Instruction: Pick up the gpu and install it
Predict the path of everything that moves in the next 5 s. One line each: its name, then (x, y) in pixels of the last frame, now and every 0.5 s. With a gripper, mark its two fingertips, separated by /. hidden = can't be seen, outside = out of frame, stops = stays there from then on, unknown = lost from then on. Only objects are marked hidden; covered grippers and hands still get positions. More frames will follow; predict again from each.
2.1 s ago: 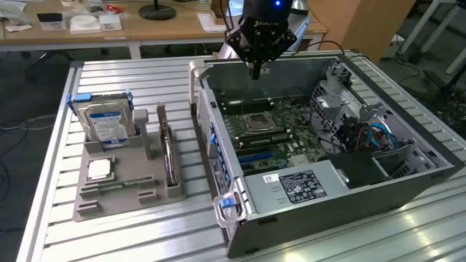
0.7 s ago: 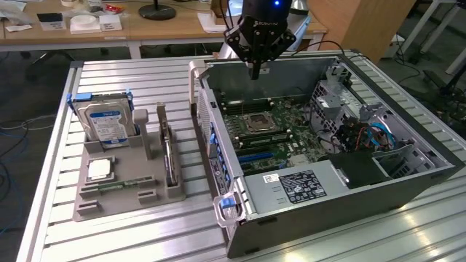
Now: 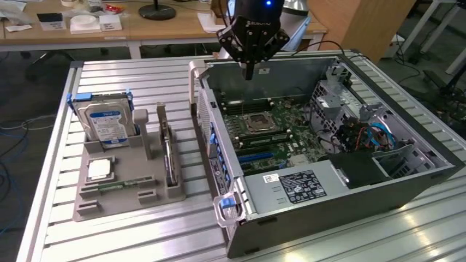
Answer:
gripper: (247, 77)/(246, 77) (239, 78)/(239, 78) (231, 78)/(231, 78) (221, 79)/(221, 79) (212, 80)/(211, 80) (204, 80)/(203, 80) (195, 80)/(195, 81) (187, 81)/(186, 81) (178, 81)/(177, 81) (170, 82)/(169, 82) (162, 82)/(161, 82)

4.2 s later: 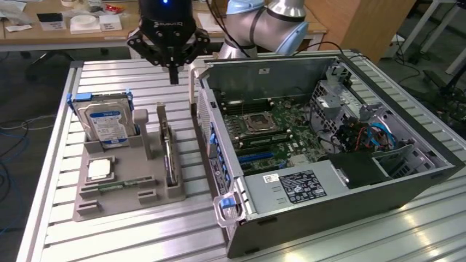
gripper: (175, 82)/(174, 82) (166, 82)/(166, 82) (159, 83)/(159, 83) (158, 83)/(158, 83) (158, 83)/(157, 83) (158, 86)/(157, 86) (158, 90)/(158, 90) (158, 95)/(158, 95) (158, 99)/(158, 99) (158, 102)/(158, 102) (157, 105)/(157, 105)

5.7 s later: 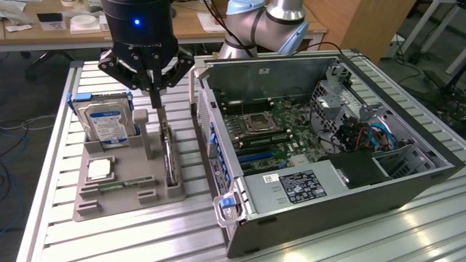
gripper: (157, 105)/(157, 105) (157, 105)/(157, 105) (160, 105)/(155, 105) (165, 105)/(149, 106) (169, 104)/(145, 106) (169, 105)/(145, 107) (170, 109)/(146, 111) (170, 113)/(147, 115) (170, 117)/(148, 119) (171, 120)/(149, 122) (171, 123)/(149, 125)

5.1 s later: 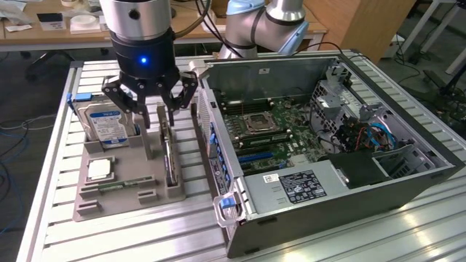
gripper: (171, 123)/(149, 125) (171, 125)/(149, 127) (171, 125)/(150, 127) (173, 126)/(151, 128) (173, 127)/(151, 129) (173, 128)/(152, 130) (173, 132)/(152, 134) (174, 135)/(153, 137) (174, 137)/(153, 139) stops

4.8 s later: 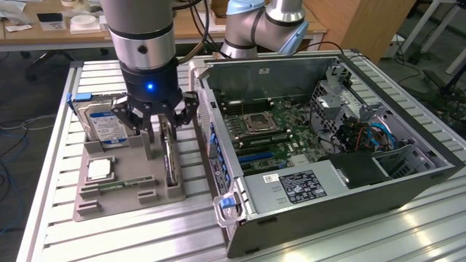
gripper: (174, 138)/(153, 140) (174, 140)/(154, 142) (174, 140)/(154, 142) (175, 141)/(155, 143) (175, 144)/(156, 146) (176, 147)/(156, 149) (176, 149)/(157, 151) stops

